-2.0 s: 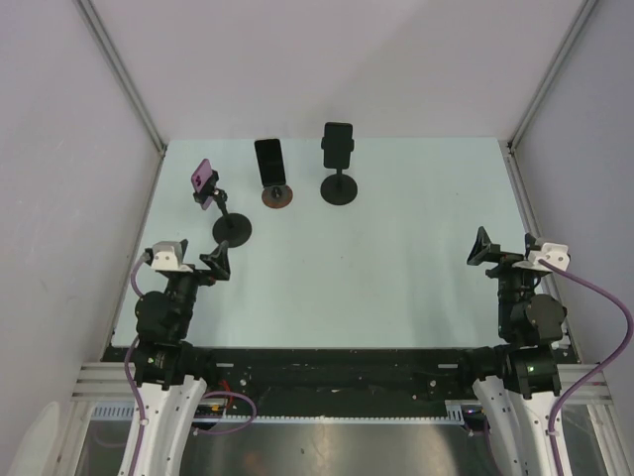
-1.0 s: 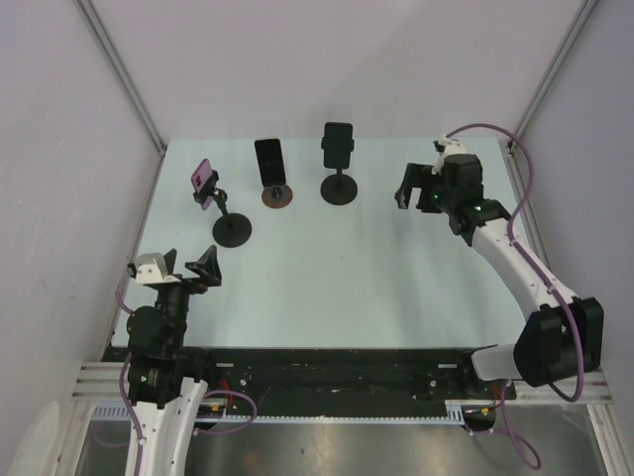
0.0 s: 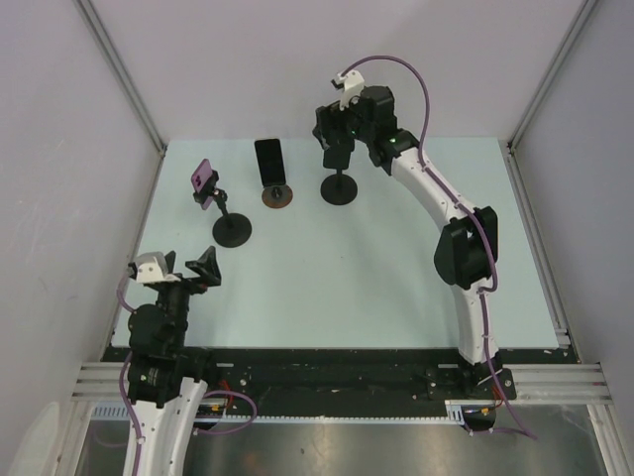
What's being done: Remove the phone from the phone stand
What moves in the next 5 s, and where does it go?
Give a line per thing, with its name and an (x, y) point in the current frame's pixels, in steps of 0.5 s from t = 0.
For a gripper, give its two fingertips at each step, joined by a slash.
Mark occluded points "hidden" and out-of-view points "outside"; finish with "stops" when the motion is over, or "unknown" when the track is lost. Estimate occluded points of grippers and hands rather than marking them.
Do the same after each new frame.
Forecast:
black phone: (338, 146) (337, 147) (334, 157) (333, 209) (325, 244) (321, 261) (323, 259) (324, 259) (323, 261) stops
black clamp phone stand: (339, 175) (339, 175) (337, 182) (337, 235) (331, 265) (328, 280) (329, 279) (329, 280) (328, 282) stops
robot's left gripper: (174, 251)/(211, 246) (182, 251)/(217, 245) (192, 250)/(226, 247) (232, 246)/(263, 253) (265, 240)/(291, 261) (287, 241)/(306, 262) (305, 251)/(305, 252) (302, 248)/(302, 248) (296, 241)/(311, 260) (302, 245)/(313, 260) (305, 254)/(309, 261)
robot's right gripper: (315, 132)/(342, 118) (325, 143)/(343, 130) (335, 144)/(336, 143) (333, 197)/(335, 196) (322, 245)/(323, 243) (321, 251)/(322, 249) (321, 250)/(323, 247) (315, 260)/(325, 243) (318, 252)/(320, 250) (317, 255)/(318, 252) (316, 259)/(317, 256)

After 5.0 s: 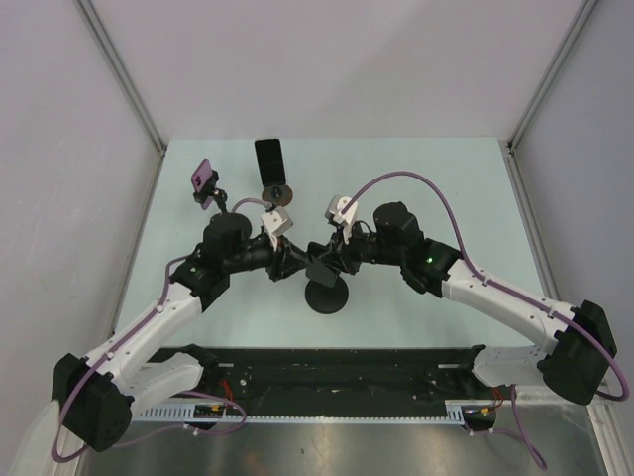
black phone: (322, 265) (321, 271) (320, 279) (320, 282) (321, 280) (322, 279) (318, 277) (313, 271) (311, 267) (318, 282) (330, 278)
black clamp phone stand: (326, 285) (325, 291) (324, 299) (324, 302) (325, 300) (325, 300) (321, 300) (312, 297) (299, 290) (305, 271) (310, 258)
robot's left gripper: (305, 253)/(310, 261) (305, 261)/(306, 263) (287, 232)/(288, 232) (287, 244)/(299, 264) (308, 270)/(314, 282) (309, 274)/(310, 276) (305, 271)/(306, 275) (299, 265)/(299, 268) (297, 259)/(298, 262) (270, 228)/(283, 233) (267, 222)/(285, 236)
robot's right gripper: (316, 259)/(317, 256) (317, 262)/(318, 259) (315, 279)/(315, 276) (316, 276)/(316, 273) (315, 275)/(316, 272) (316, 273)/(317, 271) (315, 272)/(315, 269) (317, 270)/(317, 267) (320, 268)/(320, 265) (330, 297)/(330, 294) (327, 281)/(327, 278)

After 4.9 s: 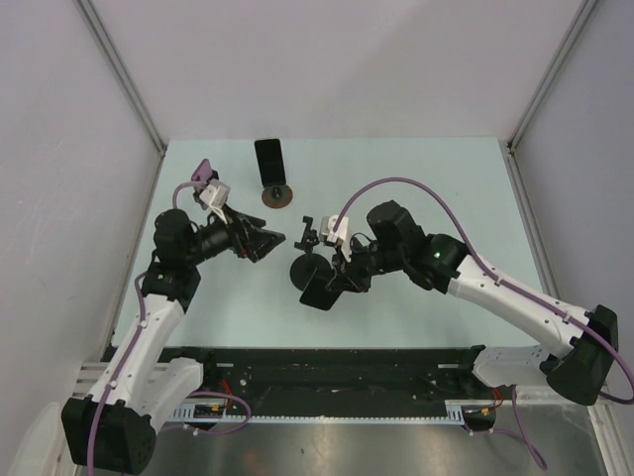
black phone: (322, 289) (366, 231) (415, 201) (402, 191) (398, 192) stops
black clamp phone stand: (310, 258) (310, 258) (310, 258) (310, 258) (310, 258) (310, 258) (310, 258) (310, 258) (310, 257) (320, 249) (396, 203)
robot's left gripper: (266, 222)/(284, 235) (253, 223)/(279, 244) (233, 234)/(265, 249) (229, 234)/(262, 249) (227, 234)/(260, 248) (224, 233)/(258, 247) (223, 233)/(257, 247) (228, 234)/(262, 250) stops
robot's right gripper: (326, 286)/(327, 283) (372, 228)/(374, 227) (421, 198)/(423, 199) (405, 195)/(406, 196) (402, 185)/(412, 197) (411, 185)/(430, 200) (402, 194)/(430, 195) (335, 237)/(355, 215) (311, 253)/(324, 231) (314, 236)/(315, 236) (414, 179)/(414, 179)

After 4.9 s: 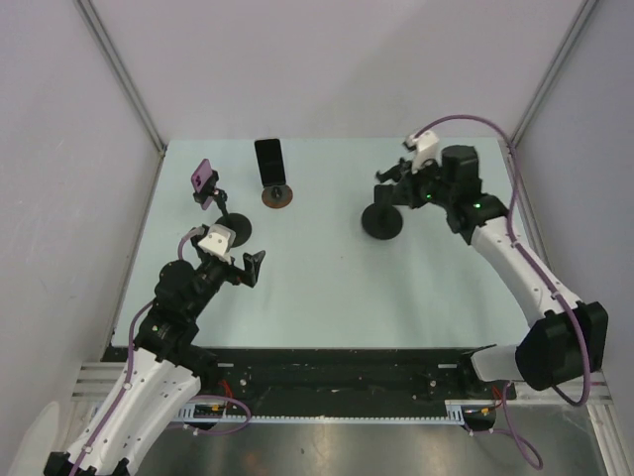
black clamp phone stand: (385, 205) (482, 182) (497, 181) stops
pink phone: (203, 183) (203, 183) (203, 183) (203, 183) (203, 183) (203, 183) (204, 183) (205, 183) (216, 199) (265, 227) (295, 239)
black phone stand with ball joint: (224, 213) (224, 213) (224, 213) (224, 213) (224, 213) (224, 213) (224, 213) (224, 213) (238, 227) (283, 255) (310, 268)
robot's left gripper: (230, 235)/(264, 250) (230, 235)/(263, 250) (228, 235)/(262, 250) (224, 234)/(259, 248) (211, 228)/(248, 236) (194, 207)/(232, 203) (167, 188)/(201, 180) (189, 175)/(209, 174) (203, 190)/(203, 190) (264, 221)/(264, 221) (304, 233)/(308, 234)
robot's right gripper: (396, 187)/(396, 187) (498, 165)/(498, 165) (512, 166)/(512, 166) (489, 157)/(522, 165) (481, 129)/(520, 139) (367, 194)/(398, 186) (338, 233)/(363, 215) (336, 239)/(360, 219) (331, 246)/(354, 225) (329, 253)/(351, 231) (332, 253)/(355, 230)

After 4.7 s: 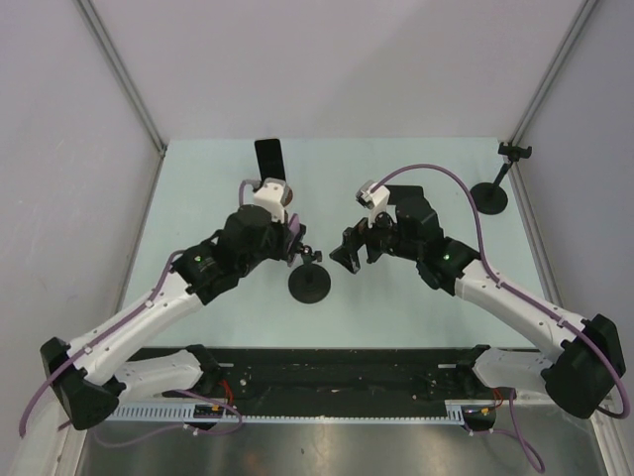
pink phone: (293, 239) (298, 239) (302, 238) (303, 238) (303, 238) (307, 250) (311, 256) stops
black phone stand with ball joint: (307, 268) (312, 268) (317, 269) (319, 269) (319, 269) (323, 267) stops
robot's left gripper: (291, 234)/(292, 234) (302, 229)/(326, 234) (290, 217)/(324, 222) (228, 218)/(263, 218) (225, 242)/(260, 247) (248, 239)/(279, 254) (271, 242)/(296, 262) (291, 245)/(299, 253) (298, 249)/(298, 249) stops
robot's right gripper: (330, 254)/(352, 232) (334, 251)/(357, 228) (336, 245)/(360, 226) (296, 238)/(328, 222) (284, 238)/(313, 226) (307, 244)/(309, 242) (314, 251)/(316, 249) (315, 252)/(316, 250) (307, 259)/(317, 244) (305, 252)/(311, 244) (308, 250)/(310, 248)

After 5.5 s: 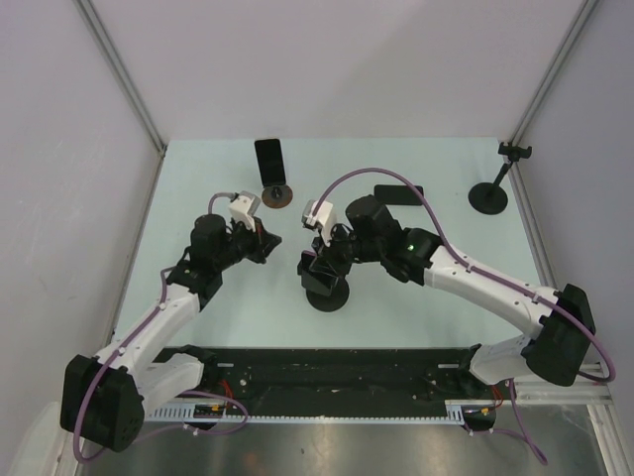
pink phone: (317, 274) (317, 275) (316, 274) (318, 273) (317, 271) (314, 269) (316, 282) (315, 276) (308, 250) (325, 218) (404, 187)
black phone stand with ball joint: (324, 284) (324, 286) (324, 285) (325, 285) (323, 284) (323, 279) (333, 265) stops
robot's left gripper: (281, 238)/(281, 238) (272, 230)/(291, 246) (294, 255)/(306, 278) (304, 270)/(305, 270) (301, 267)/(302, 268) (298, 262)/(298, 262) (273, 236)/(286, 245) (268, 231)/(285, 244) (261, 225)/(282, 238) (245, 218)/(272, 233) (234, 236)/(265, 247)
robot's right gripper: (310, 266)/(311, 264) (311, 267)/(312, 264) (310, 268)/(311, 265) (311, 267)/(312, 264) (310, 267)/(311, 264) (308, 263)/(309, 260) (315, 283)/(316, 280) (313, 274)/(314, 271) (304, 245)/(306, 243) (328, 208)/(330, 206) (416, 187)/(419, 187)

